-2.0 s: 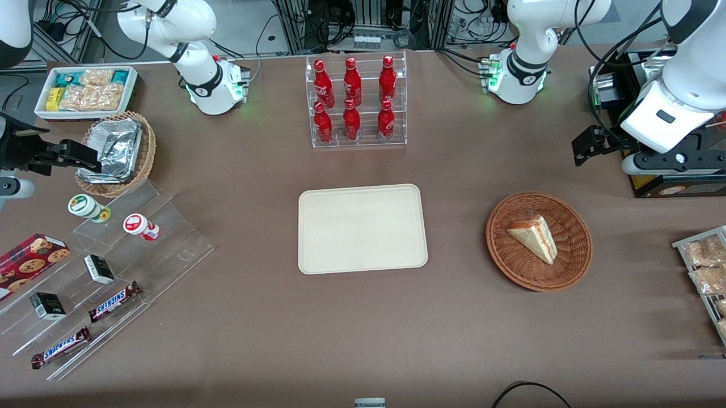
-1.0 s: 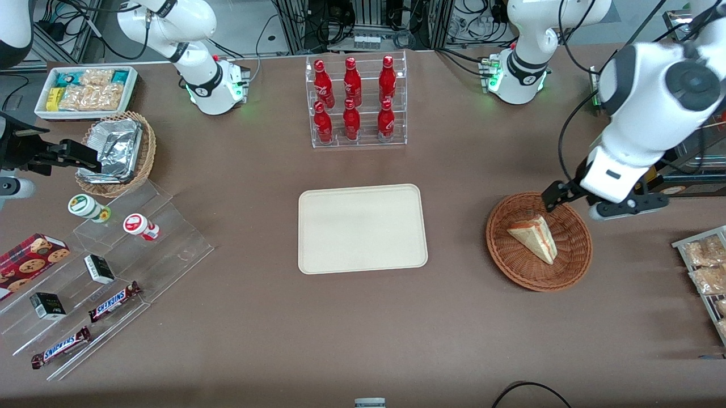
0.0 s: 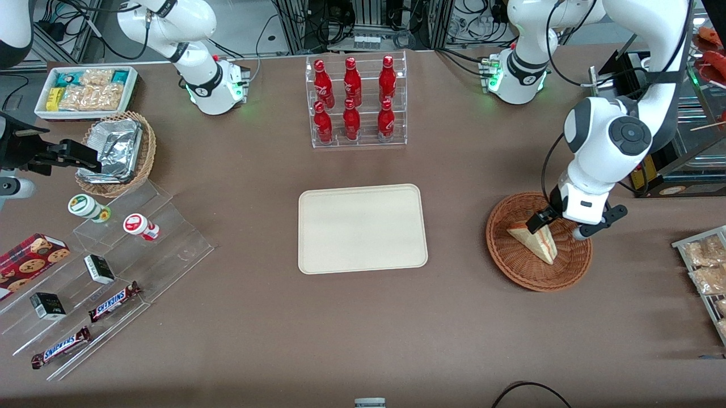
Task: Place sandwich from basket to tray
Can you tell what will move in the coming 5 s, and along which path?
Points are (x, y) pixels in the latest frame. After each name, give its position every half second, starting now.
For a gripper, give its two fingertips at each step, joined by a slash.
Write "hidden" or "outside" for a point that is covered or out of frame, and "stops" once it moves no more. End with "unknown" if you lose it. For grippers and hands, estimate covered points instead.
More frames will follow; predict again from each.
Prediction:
triangular sandwich: (535, 240) (535, 241) (535, 241) (535, 241) (536, 245) (543, 238) (504, 233) (453, 228) (402, 223) (370, 222) (361, 226)
gripper: (532, 230)/(558, 215) (528, 235)/(552, 221) (521, 232)/(545, 218) (524, 235)/(543, 223) (532, 236)/(539, 232) (543, 229)/(547, 227) (503, 216)/(509, 214) (439, 204)/(445, 203) (393, 198)/(398, 198) (365, 202)/(369, 202) (357, 207)/(362, 207)

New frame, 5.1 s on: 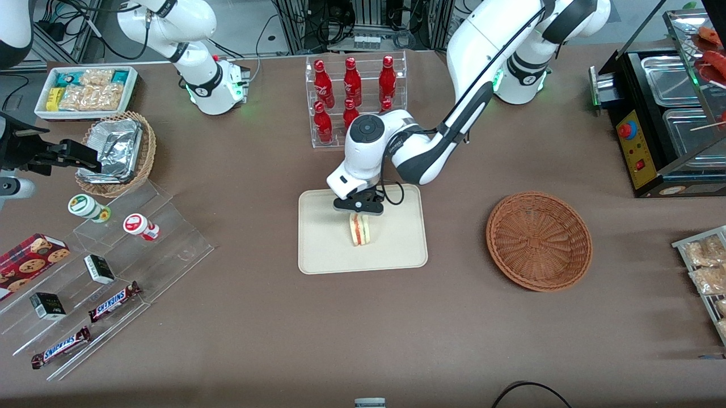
gripper: (356, 208)/(361, 208) (355, 209)/(360, 210) (352, 207)/(367, 209) (343, 202)/(376, 204) (379, 198)/(416, 193) (456, 192)/(499, 190) (521, 189)/(567, 190) (567, 188)/(615, 190) (562, 187)/(610, 189) (575, 190)/(622, 191) (583, 177)/(630, 178)

